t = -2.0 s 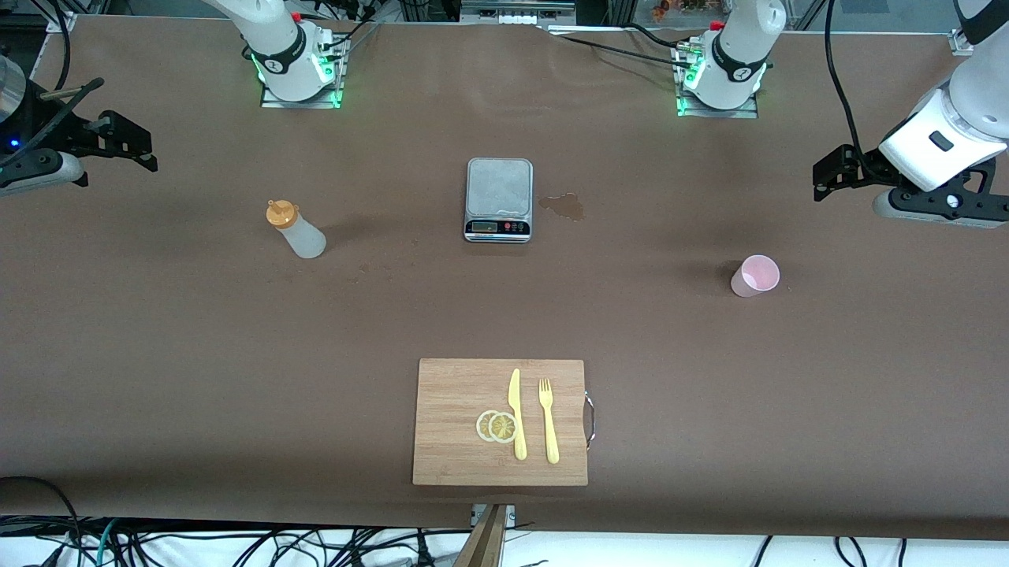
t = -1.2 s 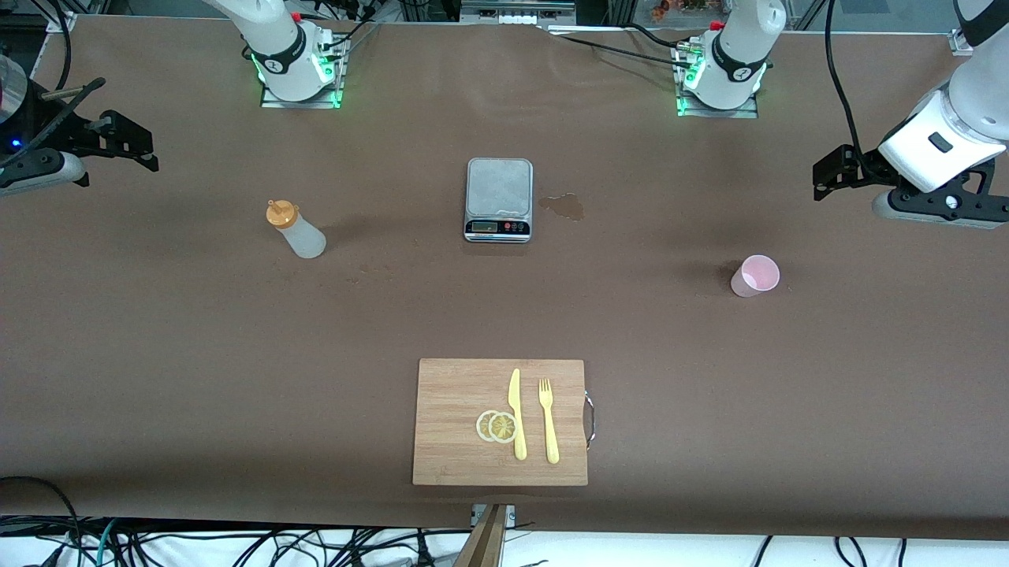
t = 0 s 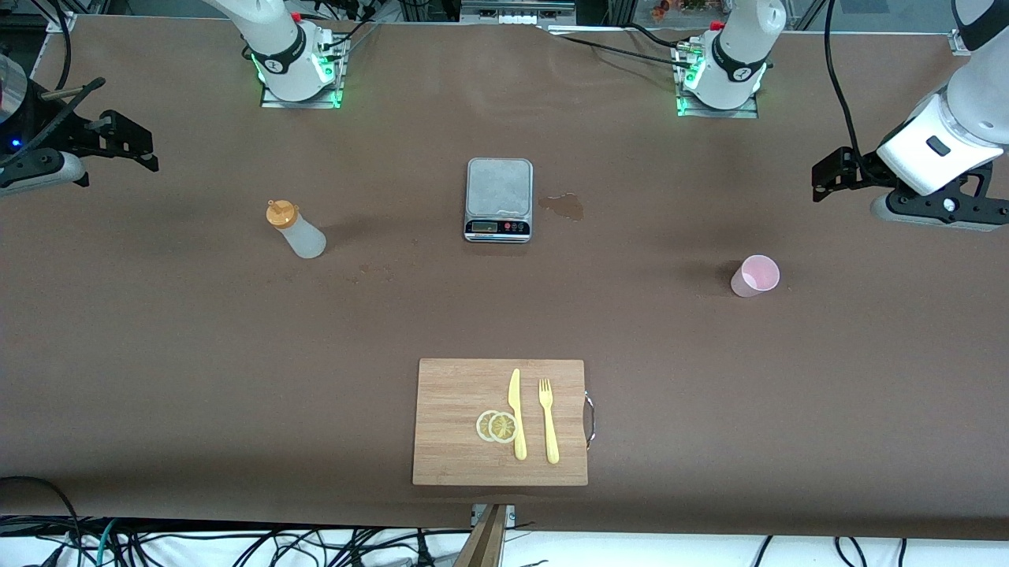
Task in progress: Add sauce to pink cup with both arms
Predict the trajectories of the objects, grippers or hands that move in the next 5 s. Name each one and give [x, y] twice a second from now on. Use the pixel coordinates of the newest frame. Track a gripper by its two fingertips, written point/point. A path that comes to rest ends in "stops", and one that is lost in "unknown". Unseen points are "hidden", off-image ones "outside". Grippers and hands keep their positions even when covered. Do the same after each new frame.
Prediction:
pink cup: [755, 276] [755, 276] [755, 276] [755, 276] [755, 276] [755, 276] [755, 276] [755, 276] [744, 271] [678, 246] [593, 213]
robot's left gripper: [818, 195]/[884, 202] [817, 194]/[882, 202] [816, 194]/[882, 202] [804, 198]/[864, 208] [797, 229]/[848, 240] [780, 255]/[826, 269] [764, 267]/[803, 280] [770, 275]/[780, 279] [771, 276]/[772, 276] [697, 248]/[699, 249] [612, 207]/[614, 207]
robot's right gripper: [95, 178]/[158, 165] [95, 178]/[158, 165] [95, 178]/[158, 165] [95, 178]/[158, 165] [91, 178]/[154, 165] [97, 172]/[158, 155] [123, 171]/[174, 137] [164, 186]/[201, 144] [183, 201]/[204, 153] [176, 199]/[203, 156] [170, 177]/[213, 145]

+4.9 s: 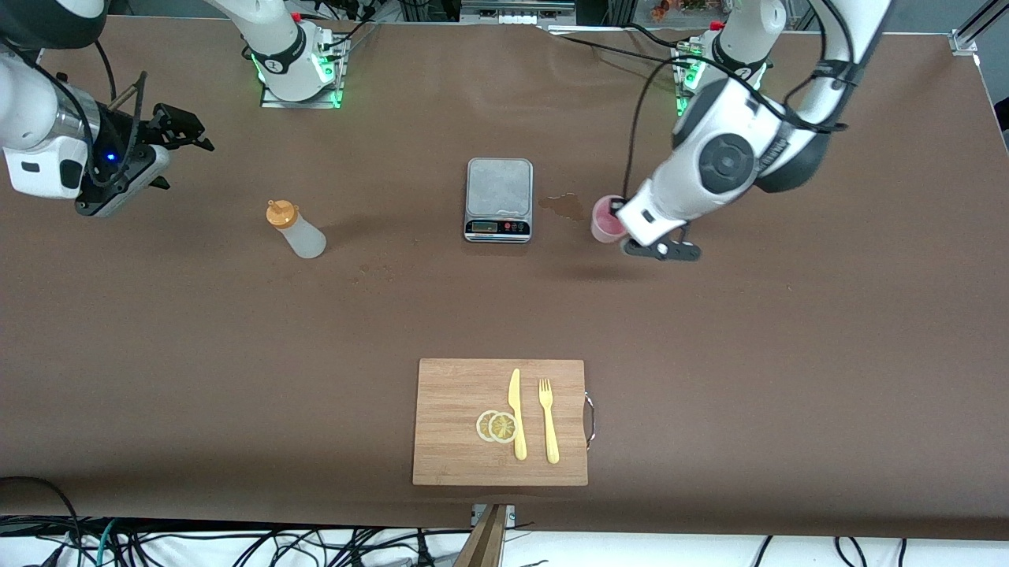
pink cup: [610, 219] [531, 189] [500, 172] stops
robot's left gripper: [628, 216]/[630, 216] [544, 182]/[546, 182] [514, 163]/[516, 163] [501, 168]/[527, 166] [523, 150]/[570, 145] [610, 164]/[665, 163] [688, 178]/[745, 187] [789, 189]/[852, 200] [792, 172]/[857, 183] [808, 179]/[874, 188] [805, 176]/[871, 185]
robot's right gripper: [172, 180]/[213, 146] [155, 172]/[205, 149] [154, 171]/[204, 148] [155, 178]/[201, 146] [155, 195]/[185, 152] [177, 215]/[185, 166] [210, 235]/[203, 189] [250, 245]/[241, 205] [277, 244]/[268, 207] [303, 248]/[293, 211] [311, 244]/[301, 208]

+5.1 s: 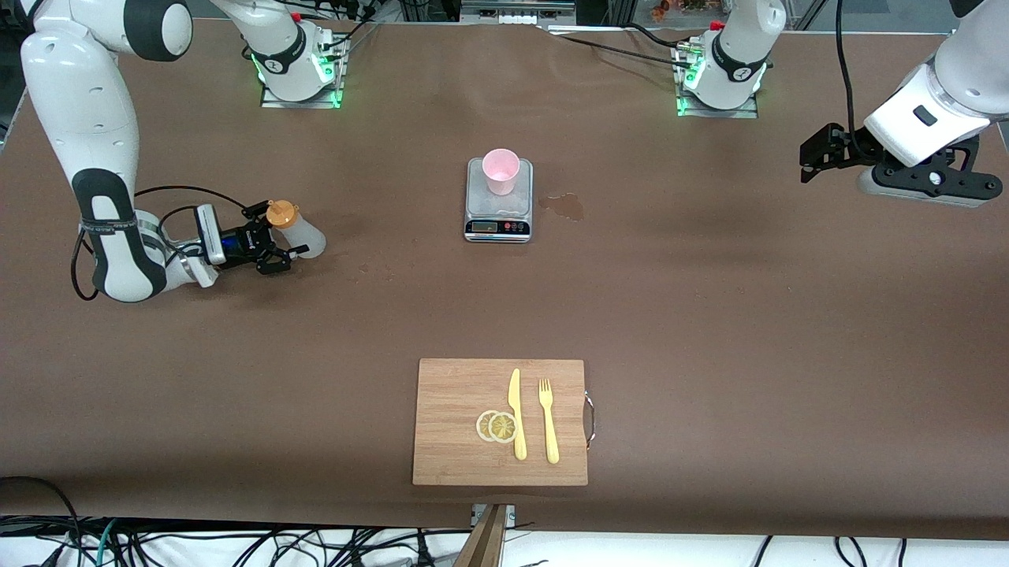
sauce bottle with orange cap: [296, 230] [296, 230] [302, 227] [302, 225] [299, 229] [312, 230] [332, 231] [352, 224] [376, 202] [410, 181] [432, 169]
robot's right gripper: [311, 242]/[301, 206] [315, 234]/[304, 199] [323, 230]/[310, 195] [324, 218]/[319, 204] [322, 221]/[319, 213] [327, 222]/[323, 214] [346, 232]/[342, 223] [379, 225]/[377, 215] [402, 197]/[401, 187] [429, 180]/[429, 170] [447, 164]/[447, 155]

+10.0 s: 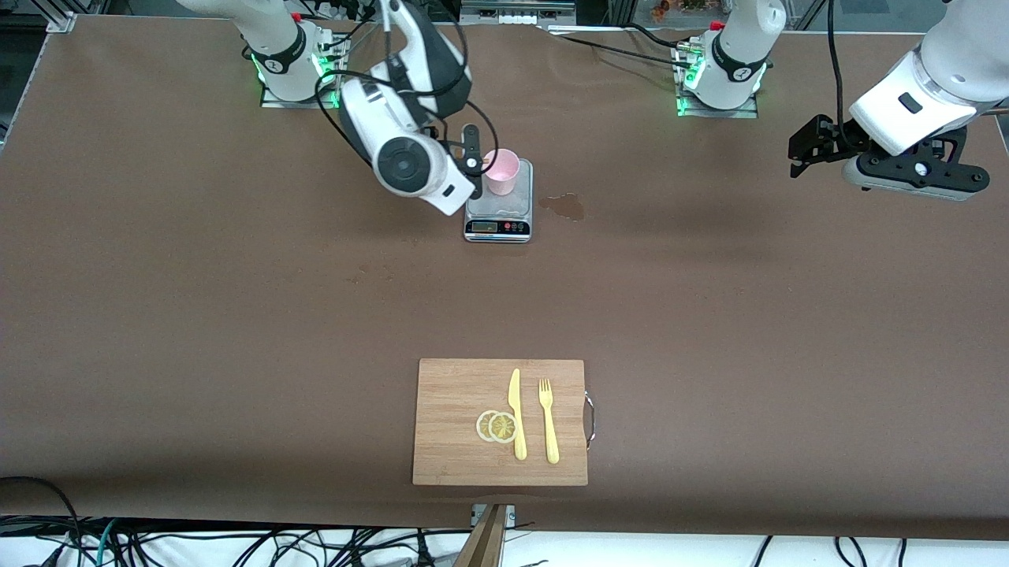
sauce bottle with orange cap: [440, 167] [380, 194] [299, 214] [285, 228] [295, 228] stops
robot's right gripper: [438, 169]/[437, 159] [399, 194]/[396, 185] [326, 210]/[322, 201] [315, 220]/[311, 212] [317, 217]/[313, 209] [326, 225]/[315, 203] [302, 242]/[286, 206] [263, 242]/[244, 206] [210, 244]/[193, 198] [171, 250]/[174, 200] [140, 217]/[176, 175]

